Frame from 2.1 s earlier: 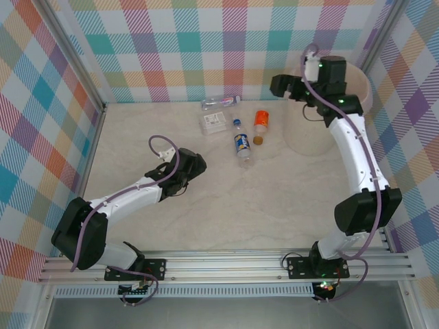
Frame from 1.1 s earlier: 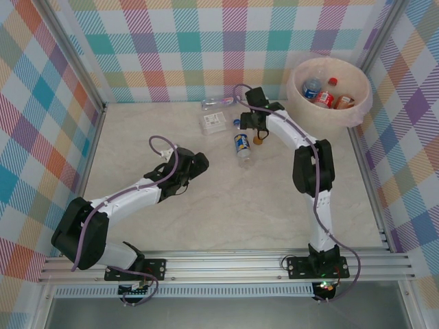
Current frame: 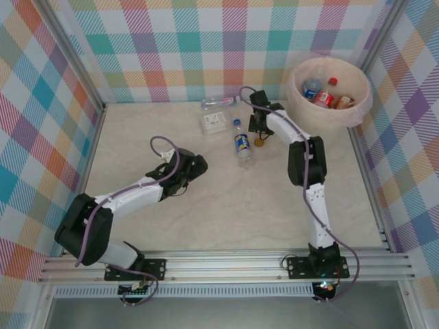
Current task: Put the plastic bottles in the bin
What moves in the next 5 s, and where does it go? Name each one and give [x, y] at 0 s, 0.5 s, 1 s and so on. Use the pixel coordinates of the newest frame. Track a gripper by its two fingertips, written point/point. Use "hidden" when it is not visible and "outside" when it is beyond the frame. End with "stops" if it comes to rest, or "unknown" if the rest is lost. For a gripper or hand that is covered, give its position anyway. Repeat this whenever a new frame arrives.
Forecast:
orange-label bottle with gold cap: [260, 127] [261, 104] [305, 81] [338, 67] [322, 100] [333, 104] hidden hidden hidden hidden hidden
robot's left gripper: [180, 175]/[200, 163] [183, 174]/[202, 162] [196, 170]/[216, 160] [218, 163]/[239, 158] [223, 163]/[245, 160] [225, 163]/[247, 160] [232, 156]/[254, 154] [231, 156]/[249, 155] [229, 164]/[242, 165] [225, 165]/[237, 166] [237, 152]/[247, 154]
robot's right gripper: [255, 128]/[266, 129] [254, 103]/[266, 103] [297, 79]/[310, 82] [329, 68]/[342, 73] [329, 74]/[353, 85] [319, 74]/[341, 86] [287, 93]/[307, 101] [282, 99]/[303, 107] [274, 115]/[295, 121] [262, 116]/[280, 123] [246, 114]/[258, 122]

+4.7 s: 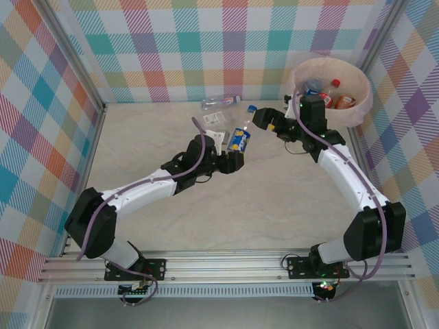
Pepsi bottle with blue cap: [240, 138] [245, 137] [249, 135] [262, 124] [305, 94] [337, 79] [342, 89] [338, 93] hidden hidden [335, 90]
robot's left gripper: [231, 155]/[242, 157] [240, 152]/[249, 154] [241, 153]/[251, 155] [239, 152]/[255, 155] [216, 146]/[237, 146] [208, 149]/[230, 148] [206, 150]/[229, 148] [206, 151]/[228, 149] [194, 148]/[217, 143] [185, 129]/[207, 127] [189, 118]/[209, 117]
robot's right gripper: [253, 118]/[269, 126] [243, 114]/[256, 122] [246, 119]/[255, 124] [254, 114]/[265, 118] [301, 75]/[314, 78] [349, 50]/[366, 55] [342, 69]/[359, 74] [332, 82]/[358, 89] [319, 71]/[344, 80] [293, 87]/[313, 94] [274, 112]/[291, 114]

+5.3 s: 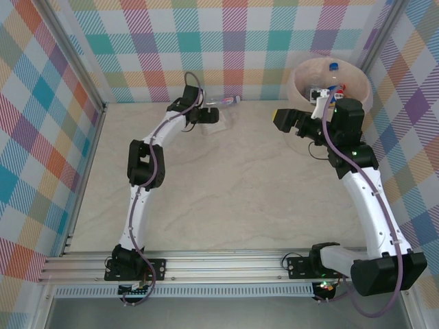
square clear bottle with white label: [217, 121] [220, 123] [209, 141] [214, 150] [219, 158] [220, 158] [221, 157] [225, 151] [230, 141] [236, 137] [265, 116]
robot's left gripper: [194, 116]/[213, 116] [201, 120]/[213, 120] [190, 142]/[203, 140] [201, 160]/[217, 157] [201, 159]/[224, 161] [203, 160]/[225, 167] [206, 161]/[224, 169] [206, 162]/[223, 169] [212, 146]/[230, 154] [223, 144]/[241, 153] [225, 141]/[247, 152]
robot's right gripper: [275, 113]/[293, 115] [277, 112]/[296, 114] [277, 115]/[296, 117] [276, 116]/[295, 118] [275, 117]/[294, 119] [276, 116]/[295, 119] [277, 116]/[296, 119] [275, 116]/[294, 120] [246, 126]/[261, 132] [235, 127]/[246, 132] [243, 119]/[252, 122]

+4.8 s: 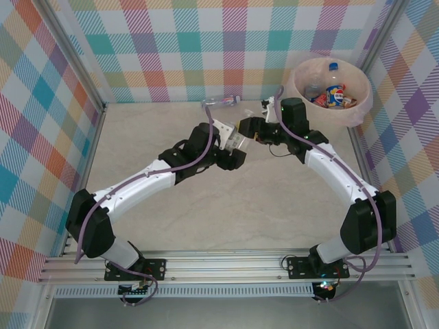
square clear bottle with white label: [239, 137] [303, 84] [322, 77] [320, 88] [316, 93] stops
robot's left gripper: [225, 145]/[243, 154] [218, 138]/[241, 147] [210, 140]/[234, 147] [208, 140]/[232, 146] [207, 143]/[232, 148] [205, 143]/[229, 147] [189, 144]/[213, 141] [180, 148]/[204, 141] [170, 146]/[191, 135] [181, 126]/[199, 115] [189, 110]/[204, 100]
robot's right gripper: [237, 127]/[245, 130] [299, 78]/[310, 83] [326, 63]/[338, 69] [324, 69]/[345, 78] [314, 86]/[324, 90] [311, 85]/[324, 90] [312, 83]/[329, 90] [269, 102]/[288, 103] [226, 115]/[244, 116] [218, 100]/[237, 103] [232, 98]/[248, 105]

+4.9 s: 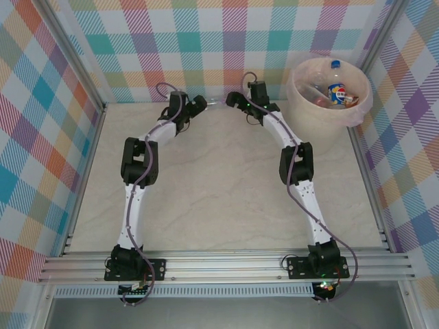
slim clear bottle with purple label: [220, 102] [220, 102] [221, 106] [224, 104] [226, 104] [227, 105] [228, 105] [224, 120] [230, 158] [236, 161] [242, 164]
robot's left gripper: [187, 112]/[202, 101] [198, 103]/[211, 93] [208, 109]/[219, 101] [203, 121]/[221, 116] [202, 108]/[219, 106] [209, 107]/[223, 107] [213, 110]/[222, 111] [210, 125]/[218, 125] [213, 163]/[222, 164] [215, 175]/[224, 174] [229, 174]/[235, 172]
robot's right gripper: [229, 99]/[246, 106] [233, 93]/[246, 102] [227, 94]/[238, 103] [229, 92]/[243, 102] [232, 96]/[247, 105] [237, 105]/[254, 111] [242, 103]/[261, 108] [249, 113]/[269, 117] [245, 133]/[264, 139] [248, 159]/[262, 175] [245, 152]/[252, 169]

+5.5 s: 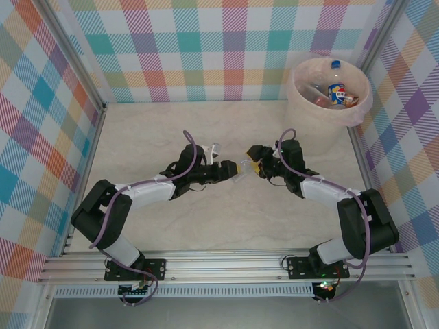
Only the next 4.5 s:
slim clear bottle with purple label: [248, 167] [263, 137] [298, 103] [343, 80] [352, 86] stops
robot's left gripper: [232, 173]/[239, 170] [224, 169]/[238, 164] [206, 156]/[223, 153] [199, 159]/[219, 155] [200, 159]/[220, 154] [201, 161]/[221, 157] [201, 162]/[221, 157] [197, 160]/[218, 155] [145, 150]/[170, 140] [102, 177]/[126, 161]
robot's right gripper: [246, 153]/[250, 162] [252, 146]/[257, 153] [294, 83]/[306, 85] [339, 64]/[355, 66] [343, 79]/[365, 81] [347, 87]/[366, 90] [342, 94]/[353, 96] [342, 81]/[360, 85] [334, 99]/[362, 107] [320, 140]/[340, 151]

